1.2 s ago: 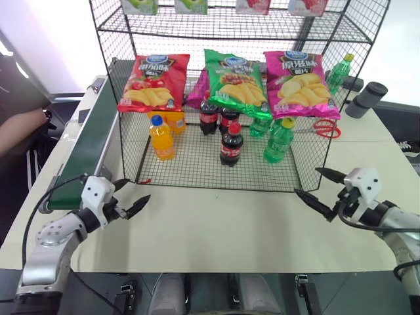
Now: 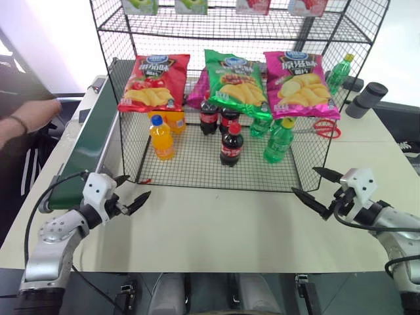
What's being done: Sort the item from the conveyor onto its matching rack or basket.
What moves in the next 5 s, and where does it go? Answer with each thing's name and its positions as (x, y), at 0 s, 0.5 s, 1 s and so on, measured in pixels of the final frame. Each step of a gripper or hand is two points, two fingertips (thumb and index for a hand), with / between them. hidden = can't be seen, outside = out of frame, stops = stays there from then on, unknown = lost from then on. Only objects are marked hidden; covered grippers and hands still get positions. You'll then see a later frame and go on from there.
cola bottle with red cap: (231, 146) (231, 146) (226, 149) (202, 148) (106, 117) (55, 58) (82, 59) (109, 61) (107, 72) (98, 87) (87, 104)
left gripper: (129, 176)/(151, 191) (128, 179)/(150, 195) (128, 179)/(150, 195) (127, 179)/(150, 194) (126, 178)/(149, 194) (120, 173)/(144, 186) (90, 167)/(118, 174) (59, 161)/(92, 162) (48, 163)/(82, 159) (51, 164)/(84, 160) (53, 165)/(86, 161)
right gripper: (312, 168)/(291, 188) (307, 168)/(287, 188) (301, 162)/(280, 182) (295, 156)/(274, 177) (294, 156)/(274, 177) (296, 152)/(276, 172) (290, 154)/(271, 173) (285, 156)/(266, 175) (270, 156)/(252, 176) (258, 157)/(241, 179) (246, 159)/(230, 184)
human hand: (57, 113)/(62, 105) (167, 125)/(182, 128) (204, 135)/(219, 135) (189, 134)/(200, 127) (75, 94)/(87, 81) (32, 35)/(43, 33) (61, 35)/(76, 32) (89, 34)/(110, 30) (72, 50)/(87, 40) (57, 90)/(67, 82) (46, 121)/(51, 116)

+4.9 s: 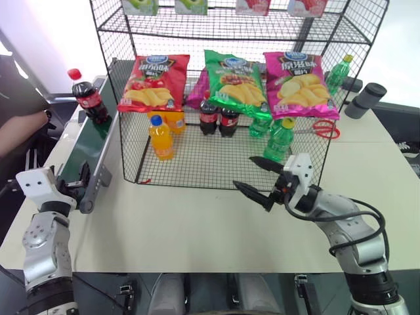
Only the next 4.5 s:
cola bottle with red cap: (90, 99) (77, 122) (64, 149) (61, 161) (102, 151) (205, 175) (217, 177) (224, 161) (228, 144) (225, 144)
left gripper: (53, 165)/(86, 161) (53, 165)/(86, 159) (52, 165)/(84, 160) (55, 163)/(85, 159) (99, 156)/(128, 164) (200, 171)/(216, 198) (214, 173)/(225, 202) (181, 168)/(198, 189) (158, 167)/(181, 182) (163, 164)/(186, 179)
right gripper: (249, 157)/(232, 181) (235, 166)/(222, 194) (232, 169)/(219, 197) (230, 170)/(217, 197) (228, 166)/(215, 193) (220, 162)/(208, 190) (220, 165)/(207, 188) (226, 151)/(214, 168) (233, 139)/(218, 148) (234, 139)/(217, 148)

